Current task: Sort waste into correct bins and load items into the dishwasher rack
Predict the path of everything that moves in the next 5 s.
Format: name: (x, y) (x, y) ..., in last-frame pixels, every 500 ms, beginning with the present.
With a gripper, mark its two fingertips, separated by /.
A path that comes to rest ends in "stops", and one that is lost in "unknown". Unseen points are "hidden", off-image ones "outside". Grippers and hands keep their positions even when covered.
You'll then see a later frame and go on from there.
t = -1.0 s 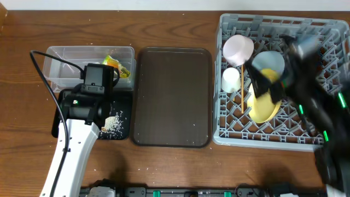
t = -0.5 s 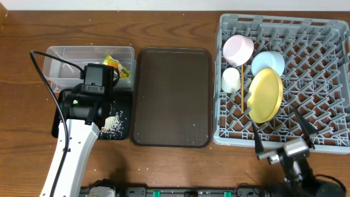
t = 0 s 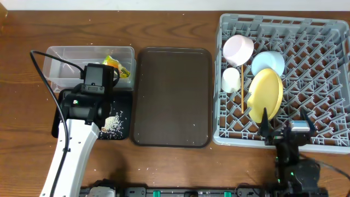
robot's left gripper: (71, 102)/(101, 103) (71, 102)/(101, 103) (71, 102)/(101, 103) (71, 102)/(101, 103) (71, 102)/(101, 103) (51, 112)/(88, 107) (53, 139)/(93, 134) (72, 116)/(106, 112) (89, 105)/(120, 104) (96, 113)/(124, 111) (95, 113)/(123, 111)

